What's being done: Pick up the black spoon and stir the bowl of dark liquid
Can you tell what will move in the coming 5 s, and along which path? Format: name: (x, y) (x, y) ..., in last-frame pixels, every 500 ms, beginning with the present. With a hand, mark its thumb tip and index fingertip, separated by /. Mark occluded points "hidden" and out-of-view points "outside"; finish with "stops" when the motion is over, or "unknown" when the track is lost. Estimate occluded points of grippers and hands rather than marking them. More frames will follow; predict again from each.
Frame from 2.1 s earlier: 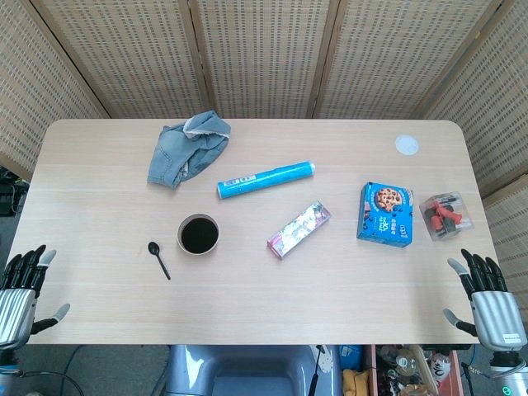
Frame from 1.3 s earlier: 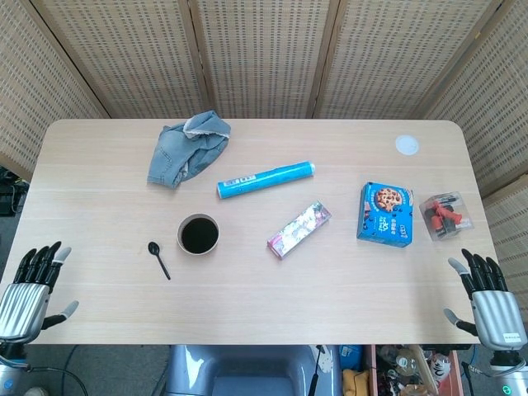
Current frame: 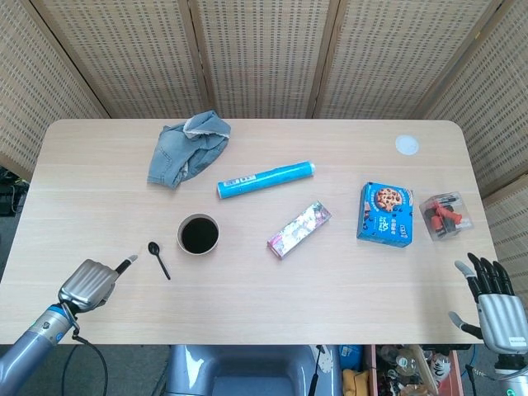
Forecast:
left robot hand: (111, 287)/(135, 257) (116, 280)/(139, 252) (120, 275)/(141, 248) (125, 273)/(147, 247) (132, 271)/(153, 244) (134, 271)/(155, 243) (140, 267)/(162, 243) (144, 268)/(165, 245) (137, 269)/(160, 243) (136, 278)/(160, 252) (134, 287)/(158, 261)
right robot hand: (451, 314)/(457, 262) (452, 314)/(458, 263) (453, 314)/(459, 263) (455, 314)/(461, 264) (458, 315)/(466, 265) stops

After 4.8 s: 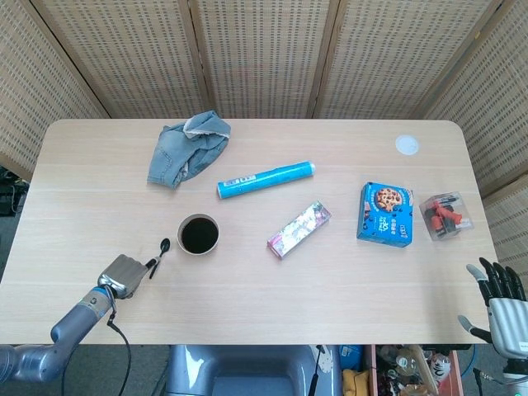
black spoon: (159, 257) (159, 257) (155, 253) (152, 252) (152, 252) (151, 251) (151, 247) stops
left robot hand: (134, 285)/(158, 259) (134, 289)/(158, 264) (126, 287)/(149, 262) (121, 276)/(142, 250) (125, 281)/(146, 256) (120, 284)/(142, 258) (120, 276)/(140, 250) (125, 270)/(141, 243) (128, 257)/(137, 231) (121, 244)/(126, 223) (122, 244)/(125, 228)

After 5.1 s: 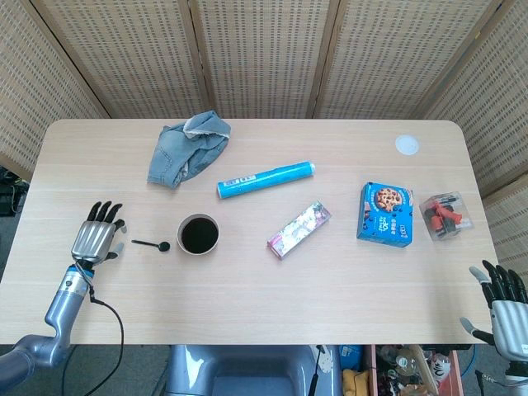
black spoon: (152, 244) (152, 244) (152, 244) (152, 244) (152, 244) (152, 244) (152, 245) (150, 247) (149, 244) (149, 235) (157, 226)
left robot hand: (122, 244)/(125, 229) (130, 245)/(131, 233) (135, 243)/(137, 235) (137, 243)/(138, 236) (138, 243)/(139, 237) (139, 243)/(139, 238) (139, 243)/(139, 238) (138, 243)/(138, 238) (135, 241)/(136, 236) (134, 233)/(136, 227) (144, 222)/(148, 216)

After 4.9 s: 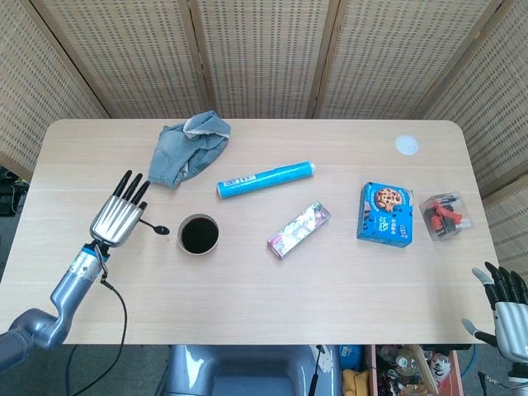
black spoon: (153, 226) (171, 227) (191, 230) (203, 228) (200, 224) (192, 227) (207, 229) (204, 224) (195, 225) (204, 229) (200, 224)
left robot hand: (139, 223)/(143, 216) (164, 220)/(168, 215) (185, 225)/(190, 218) (198, 223)/(203, 217) (197, 218)/(201, 212) (186, 222)/(191, 216) (203, 225)/(208, 219) (200, 219)/(205, 213) (189, 220)/(194, 214) (199, 225)/(204, 219) (196, 219)/(200, 213)
right robot hand: (464, 320)/(474, 270) (464, 320)/(475, 270) (467, 320)/(478, 270) (471, 321)/(483, 271) (472, 321)/(484, 271) (471, 321)/(483, 271) (474, 322)/(486, 272) stops

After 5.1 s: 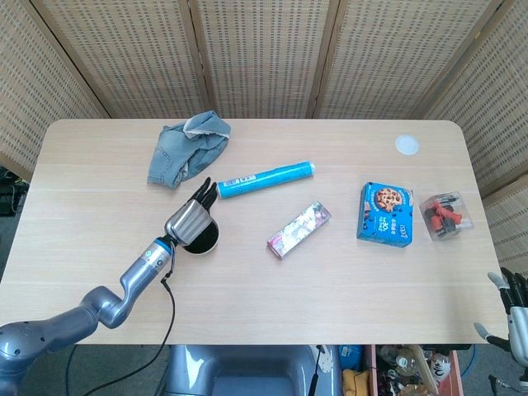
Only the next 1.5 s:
left robot hand: (195, 217)/(199, 211) (184, 219)/(189, 212) (183, 223)/(199, 198) (154, 229)/(169, 193)

